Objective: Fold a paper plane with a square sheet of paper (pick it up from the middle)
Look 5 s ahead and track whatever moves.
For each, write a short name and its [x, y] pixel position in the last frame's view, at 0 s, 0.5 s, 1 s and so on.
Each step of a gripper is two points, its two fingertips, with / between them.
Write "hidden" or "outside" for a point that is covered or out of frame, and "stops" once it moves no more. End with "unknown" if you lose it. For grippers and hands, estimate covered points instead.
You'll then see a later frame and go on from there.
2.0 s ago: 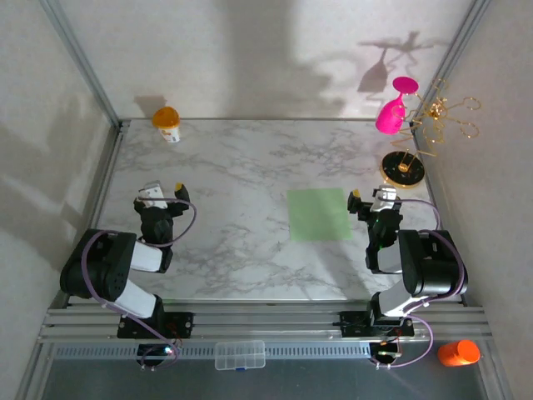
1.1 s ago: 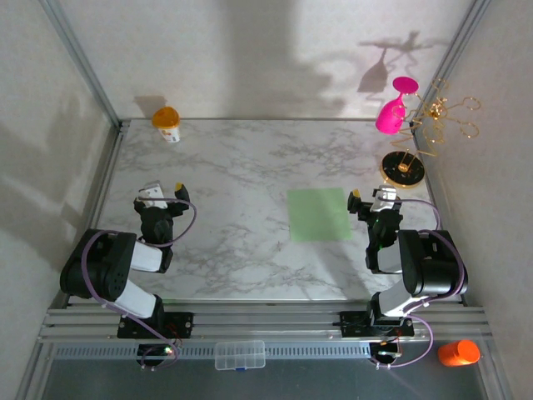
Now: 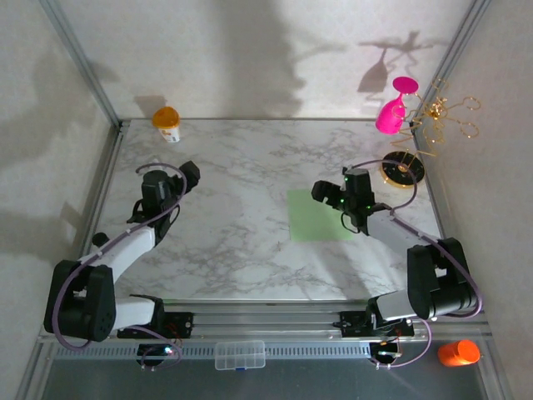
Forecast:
green paper sheet: [318, 214] [318, 214] [288, 206] [261, 200] [261, 200] [261, 200] [261, 200] [261, 200] [261, 199] [275, 194] [276, 206]
robot's left gripper: [168, 180]/[190, 165] [183, 184]/[204, 170] [184, 185]/[205, 171] [186, 186]/[208, 173] [211, 182]/[234, 170] [254, 196]/[282, 192] [250, 191]/[274, 190] [251, 194]/[274, 194] [254, 194]/[270, 193] [265, 190]/[272, 188] [269, 199]/[273, 197]
robot's right gripper: [317, 189]/[340, 197] [303, 208]/[322, 218] [279, 201]/[296, 214] [246, 189]/[264, 202] [289, 162]/[311, 174] [324, 172]/[348, 183] [324, 176]/[346, 188] [324, 178]/[346, 190] [324, 179]/[346, 191] [320, 177]/[341, 189] [308, 182]/[320, 190]

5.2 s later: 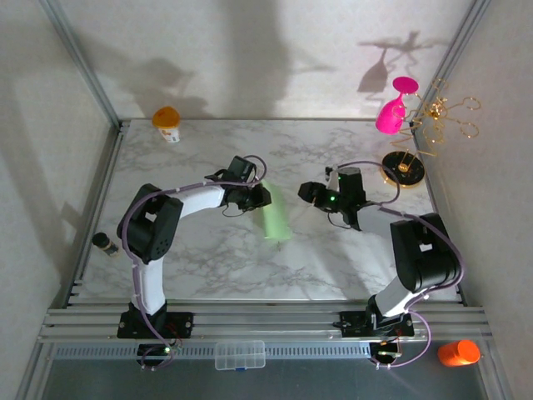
robot's left gripper: [265, 204]/[270, 202] [263, 207]/[266, 206] [259, 205]/[267, 203] [256, 207]/[269, 204] [257, 215]/[268, 212] [256, 214]/[263, 212] stops
robot's right gripper: [298, 191]/[308, 196] [277, 207]/[282, 208] [276, 211]/[279, 212] [276, 210]/[279, 212] [275, 209]/[279, 211] [286, 187]/[292, 192] [291, 191]/[298, 196] [291, 194]/[298, 199] [282, 198]/[289, 201] [275, 205]/[277, 206] [275, 210]/[276, 210]

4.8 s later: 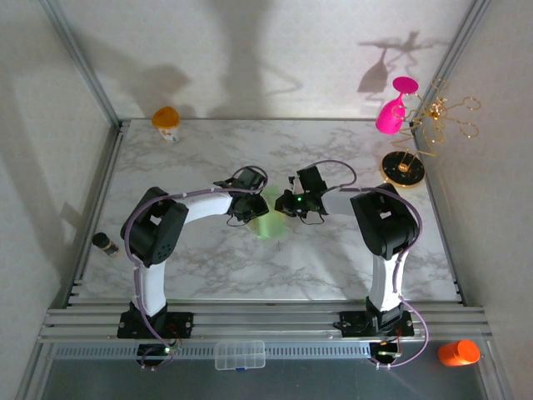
robot's left gripper: [255, 216]/[263, 212] [253, 212]/[264, 208] [262, 192]/[269, 188] [265, 205]/[269, 203] [263, 210]/[266, 209] [250, 210]/[254, 208] [262, 215]/[265, 213] [248, 221]/[251, 219] [264, 225]/[266, 223] [251, 231]/[254, 230] [262, 229]/[264, 227]

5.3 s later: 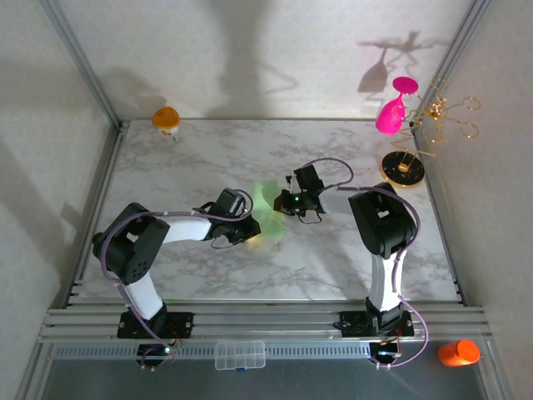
robot's left gripper: [256, 234]/[259, 233] [259, 203]/[262, 201] [259, 204]/[262, 203] [243, 196]/[246, 194] [259, 193]/[262, 192] [244, 190]/[247, 188] [259, 187]/[262, 185] [249, 187]/[252, 185] [246, 183]/[249, 181] [256, 199]/[257, 198] [260, 192]/[262, 191]

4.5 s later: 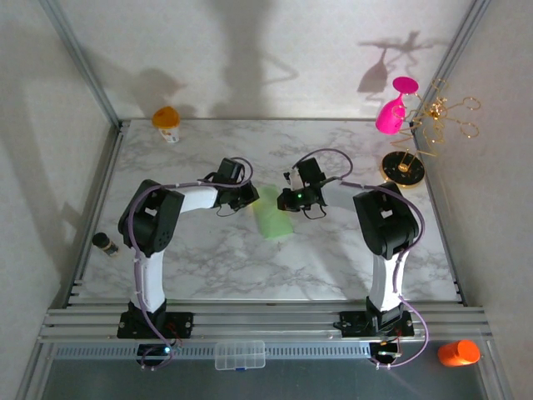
robot's left gripper: [256, 199]/[257, 198] [260, 192]/[262, 192] [259, 194]/[263, 192] [264, 200]/[264, 199] [263, 203]/[264, 202] [263, 202]/[263, 202] [264, 198]/[267, 196] [267, 203]/[272, 200] [264, 208]/[269, 205] stops
robot's right gripper: [278, 207]/[278, 207] [274, 212]/[274, 212] [275, 212]/[276, 213] [274, 212]/[274, 212] [261, 216]/[261, 216] [261, 225]/[262, 225] [269, 218]/[271, 219] [290, 209]/[299, 213] [290, 213]/[299, 218] [288, 217]/[295, 221] [285, 217]/[289, 220]

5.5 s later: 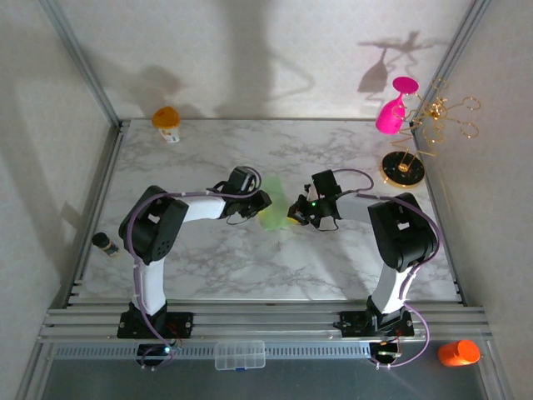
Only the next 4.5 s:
green paper sheet: [274, 203] [275, 208] [276, 212] stops
robot's right gripper: [288, 218]/[288, 218] [293, 230]/[293, 230] [290, 227]/[290, 228] [276, 219]/[276, 219] [271, 219]/[271, 220] stops

